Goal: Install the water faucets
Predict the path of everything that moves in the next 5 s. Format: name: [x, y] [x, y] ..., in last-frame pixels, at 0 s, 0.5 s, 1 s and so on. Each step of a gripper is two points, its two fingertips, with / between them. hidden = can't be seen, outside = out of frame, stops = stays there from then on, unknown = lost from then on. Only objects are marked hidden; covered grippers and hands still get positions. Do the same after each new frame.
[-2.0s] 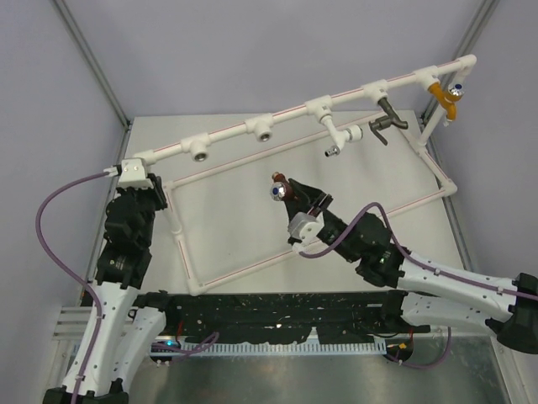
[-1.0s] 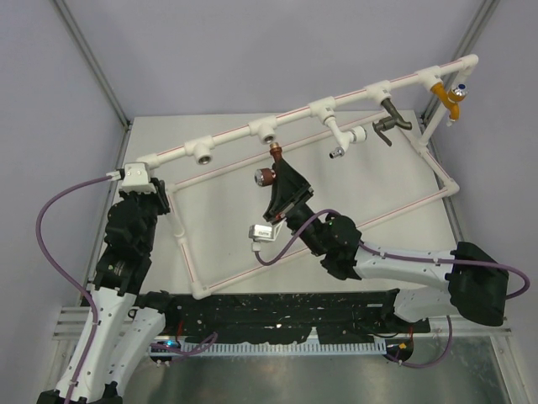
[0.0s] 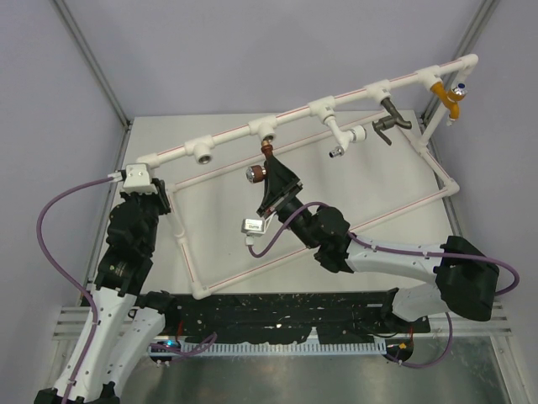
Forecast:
brown faucet: [266, 167] [266, 167] [275, 161] [273, 162] [271, 162] [270, 163] [270, 159] [270, 156] [272, 153] [279, 151] [284, 151]
robot's right gripper: [267, 160]/[269, 156] [267, 160]/[269, 156] [275, 155]/[277, 151] [272, 156]/[275, 152] [270, 158]/[272, 154] [270, 156]/[272, 151] [271, 153]/[272, 147] [268, 152]/[271, 145] [268, 152]/[274, 144] [270, 150]/[280, 145] [276, 149]/[284, 148]

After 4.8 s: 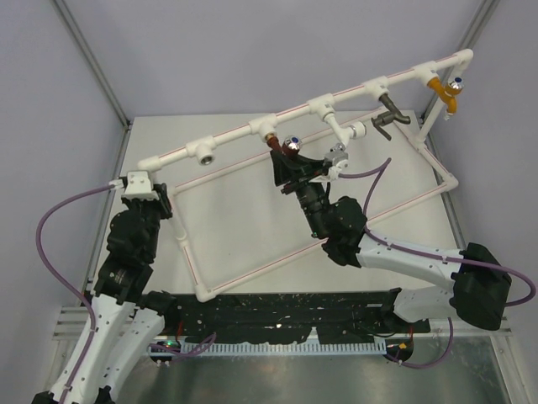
brown faucet: [283, 150] [286, 153] [289, 156] [290, 159] [290, 161] stops
robot's left gripper: [155, 185]/[164, 184] [156, 188]/[166, 187] [156, 195]/[176, 195] [154, 199]/[186, 200] [148, 191]/[178, 190] [158, 188]/[169, 188] stops
robot's right gripper: [275, 150]/[284, 147] [277, 150]/[282, 152] [280, 150]/[281, 154] [279, 153]/[282, 160] [286, 153]/[292, 161] [287, 155]/[288, 159] [288, 153]/[284, 161] [296, 155]/[289, 171] [313, 180]/[329, 176] [303, 204]/[326, 175] [292, 190]/[303, 169]

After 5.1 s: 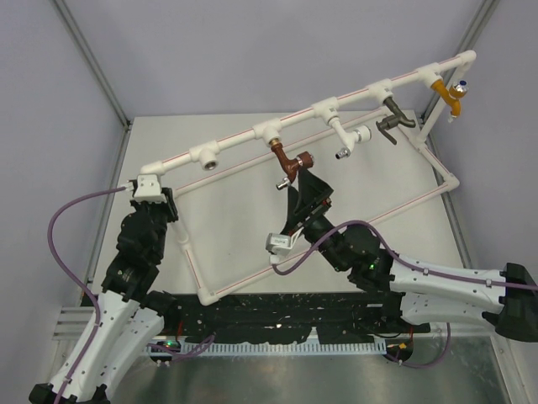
brown faucet: [291, 163] [291, 163] [290, 161] [285, 162] [282, 168] [287, 172] [291, 177] [275, 188] [270, 193] stops
robot's left gripper: [159, 189]/[169, 188] [159, 189]/[169, 189] [159, 189]/[170, 189] [159, 190]/[170, 189] [160, 190]/[170, 190] [160, 191]/[171, 190] [141, 190]/[177, 192] [181, 185]/[211, 208] [240, 191]/[255, 216] [259, 198]/[265, 209] [262, 201]/[268, 210]
robot's right gripper: [289, 187]/[298, 168] [289, 169]/[293, 155] [283, 159]/[284, 154] [276, 159]/[284, 151] [272, 162]/[281, 160] [278, 161]/[284, 162] [282, 171]/[287, 168] [264, 184]/[266, 180] [261, 187]/[262, 184] [262, 189]/[262, 186] [260, 192]/[261, 188]

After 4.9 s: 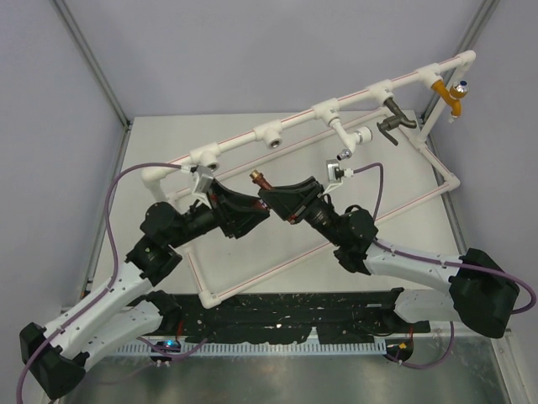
brown faucet: [267, 195] [265, 197] [255, 199] [251, 198] [252, 201] [254, 204] [255, 208] [270, 199] [288, 190] [293, 187] [288, 185]
robot's left gripper: [261, 200]/[268, 211] [261, 204]/[265, 210] [246, 207]/[252, 211] [243, 208]/[249, 210] [245, 214]/[251, 217] [248, 216]/[253, 219] [251, 219]/[256, 222] [233, 214]/[245, 222] [141, 199]/[176, 209] [146, 202]/[183, 201] [146, 187]/[166, 185]
robot's right gripper: [259, 192]/[261, 189] [260, 194]/[263, 188] [281, 205]/[302, 177] [268, 229]/[279, 196] [260, 213]/[264, 195] [255, 205]/[257, 194] [254, 203]/[255, 197] [253, 207]/[254, 202] [287, 184]/[291, 177] [293, 180]/[298, 173] [289, 176]/[293, 170]

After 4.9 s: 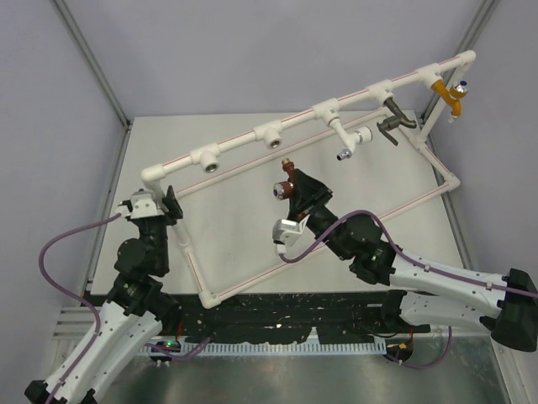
brown faucet: [289, 185] [282, 183] [279, 175] [279, 171] [278, 170] [277, 168] [275, 164] [274, 159] [277, 155] [285, 152] [288, 154]
robot's left gripper: [143, 189]/[169, 185] [155, 187]/[165, 186] stops
robot's right gripper: [289, 178]/[293, 171] [282, 173]/[285, 167] [281, 166]/[283, 161] [280, 160]/[283, 155] [280, 159]/[282, 154] [281, 158]/[281, 152] [278, 156]/[279, 149] [274, 155]/[279, 147] [272, 152]/[282, 146] [274, 151]/[283, 149] [274, 150]/[279, 152]

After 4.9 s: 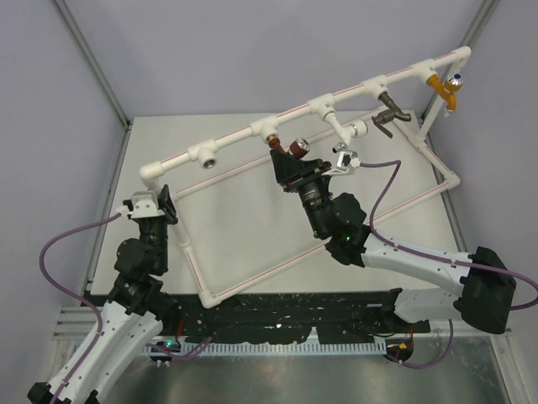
robot's right gripper: [274, 150]/[280, 151] [274, 149]/[275, 155] [277, 148]/[274, 154] [280, 148]/[276, 162] [293, 156]/[293, 166] [307, 191]/[334, 176] [306, 196]/[323, 167] [295, 180]/[299, 160] [289, 168]/[288, 155] [286, 158]/[285, 151] [279, 157]/[283, 149]

